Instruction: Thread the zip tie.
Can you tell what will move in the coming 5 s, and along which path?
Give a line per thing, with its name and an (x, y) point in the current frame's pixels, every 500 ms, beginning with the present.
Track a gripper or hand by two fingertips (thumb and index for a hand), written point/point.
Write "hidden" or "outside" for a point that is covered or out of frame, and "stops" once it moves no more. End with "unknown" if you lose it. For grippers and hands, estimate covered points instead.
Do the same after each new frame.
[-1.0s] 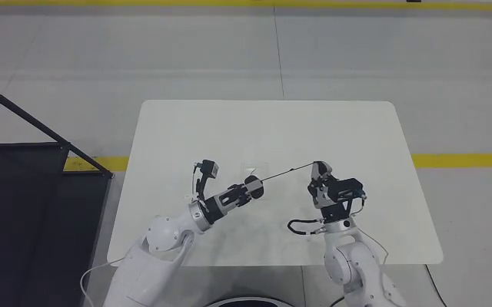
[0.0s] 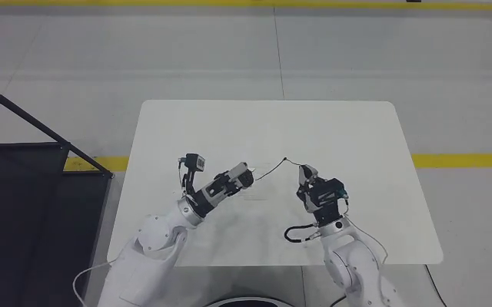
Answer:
black zip tie: (278, 165) (270, 175) (261, 184) (257, 185) (256, 179) (252, 182) (251, 182) (256, 179) (259, 178) stops
robot's left gripper: (249, 173)/(243, 164) (216, 170)/(197, 162) stops
robot's right gripper: (298, 166)/(298, 166) (285, 180)/(285, 180) (286, 183)/(286, 183) (280, 196)/(280, 196) (278, 189)/(278, 189) (272, 194)/(273, 194) (272, 194)/(273, 194) (272, 193)/(277, 191) (268, 195)/(282, 190) (256, 200)/(295, 183) (256, 198)/(287, 184)

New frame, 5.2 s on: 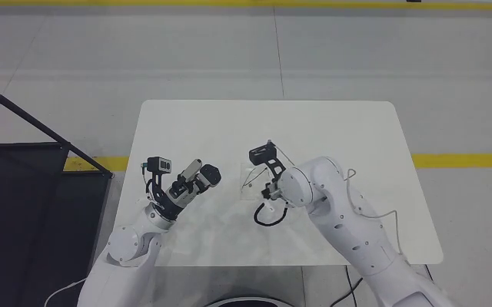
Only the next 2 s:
robot's right gripper: (260, 194)/(276, 187) (266, 190)/(266, 190) (257, 194)/(277, 184) (252, 193)/(287, 178) (257, 196)/(299, 176)

